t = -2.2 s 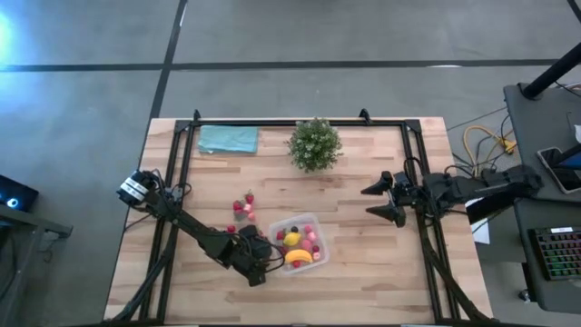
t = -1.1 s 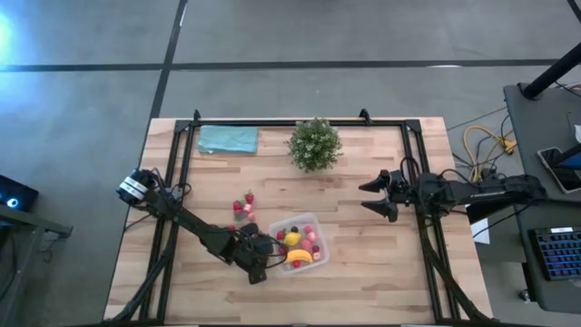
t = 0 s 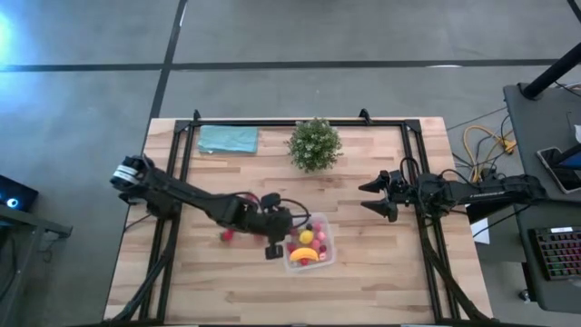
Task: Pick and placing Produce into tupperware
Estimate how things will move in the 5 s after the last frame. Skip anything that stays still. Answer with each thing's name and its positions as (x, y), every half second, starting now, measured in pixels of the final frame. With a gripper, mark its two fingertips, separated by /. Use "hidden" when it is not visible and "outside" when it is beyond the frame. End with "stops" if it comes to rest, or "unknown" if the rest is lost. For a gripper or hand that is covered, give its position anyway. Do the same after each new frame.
red strawberry: (259, 236) (259, 236) hidden hidden hidden hidden hidden hidden (300, 242) stops
robot's left gripper: (291, 224)/(291, 229) (303, 234)/(303, 241) (273, 224)/(273, 242) (264, 227)/(258, 244) (265, 227)/(260, 243) (264, 227)/(261, 240) (262, 229)/(260, 235) (291, 226)/(289, 234) (300, 229)/(298, 245) (249, 197)/(256, 210) (244, 185)/(254, 192)

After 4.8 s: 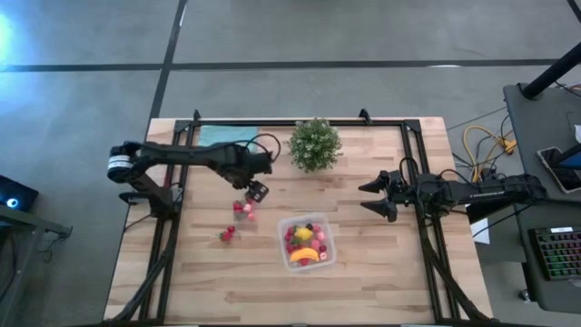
red strawberry: (249, 197) (249, 197) (249, 197) hidden hidden hidden (290, 216) (312, 233) (321, 244) stops
robot's left gripper: (244, 183)/(254, 191) (249, 190)/(260, 195) (245, 193)/(256, 198) (245, 196)/(256, 201) (245, 197)/(253, 201) (256, 192)/(261, 195) (291, 212)/(292, 219) (315, 224)/(316, 235) (254, 211)/(256, 225) (253, 212)/(247, 225) (256, 214)/(249, 226)

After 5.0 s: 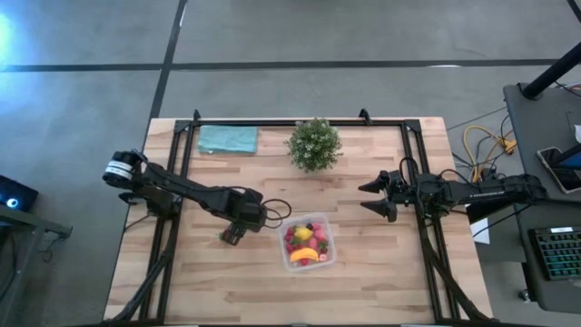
small pink fruit: hidden hidden hidden hidden hidden (302, 223) (307, 231) (314, 242) (317, 247) stops
robot's left gripper: (256, 214)/(249, 226) (259, 211)/(253, 222) (257, 210)/(252, 220) (256, 211)/(253, 216) (264, 206)/(263, 209) (301, 205)/(300, 209) (308, 228)/(307, 231) (310, 219)/(306, 231) (255, 192)/(256, 205) (250, 200)/(246, 211) (253, 200)/(249, 212)

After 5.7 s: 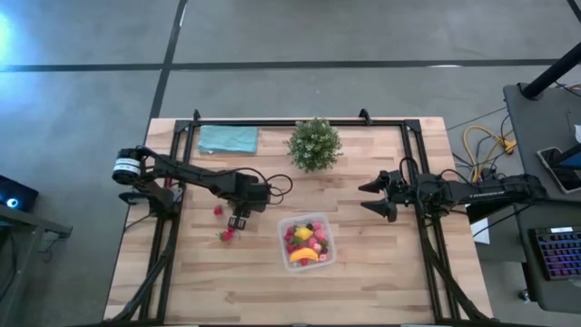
robot's left gripper: (252, 204)/(250, 209) (275, 194)/(275, 199) (309, 219)/(307, 224) (313, 215)/(311, 227) (242, 184)/(247, 198) (227, 196)/(236, 206) (231, 197)/(239, 208) (233, 201)/(238, 208) (239, 196)/(242, 200) (248, 190)/(251, 195) (246, 189)/(244, 203)

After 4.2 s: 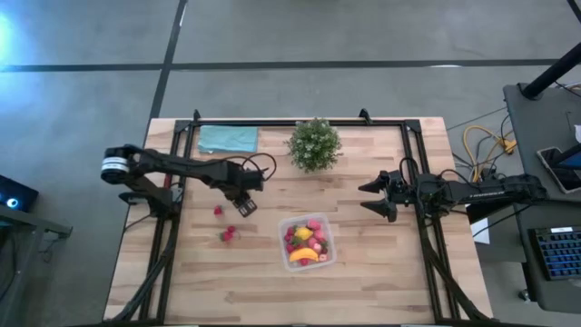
pink strawberry with green leaves: hidden hidden hidden hidden hidden hidden hidden (272, 203) (283, 229) hidden hidden
robot's left gripper: (241, 194)/(244, 198) (248, 186)/(252, 195) (245, 186)/(242, 200) (247, 186)/(244, 200) (247, 190)/(243, 203) (246, 191)/(243, 201) (248, 191)/(246, 197) (270, 190)/(268, 198) (290, 225)/(286, 233) (293, 238)/(288, 245) (305, 224)/(301, 232)

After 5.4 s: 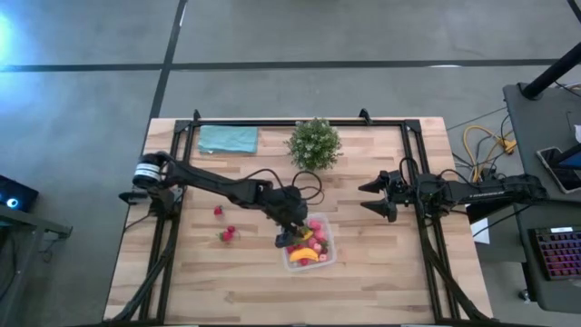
clear plastic container: (307, 242) (293, 231) (281, 221) (276, 214) (278, 214) (281, 216) (281, 218) (284, 223) (287, 228) stops
red strawberry: (298, 242) (285, 232) (274, 223) (269, 218) (272, 217) (273, 218) (274, 218) (277, 223) (279, 228) stops
red strawberry: (321, 244) (308, 230) (296, 217) (292, 211) (294, 211) (296, 214) (297, 216) (300, 222) (302, 227) stops
small pink fruit: (317, 247) (303, 232) (292, 221) (288, 214) (289, 212) (290, 214) (291, 216) (294, 221) (297, 227) stops
small pink fruit: (311, 223) (295, 213) (282, 203) (277, 198) (281, 199) (283, 199) (285, 200) (288, 205) stops
pink strawberry with green leaves: hidden hidden hidden (258, 214) hidden (263, 212) (264, 212) (267, 216) stops
robot's left gripper: (306, 226)/(304, 234) (300, 219)/(300, 234) (268, 198)/(272, 213) (239, 181)/(252, 190) (256, 187)/(267, 196) (258, 183)/(270, 193) (256, 171)/(270, 177) (268, 187)/(279, 196) (228, 179)/(235, 193) (213, 194)/(219, 208) (217, 200)/(222, 213)

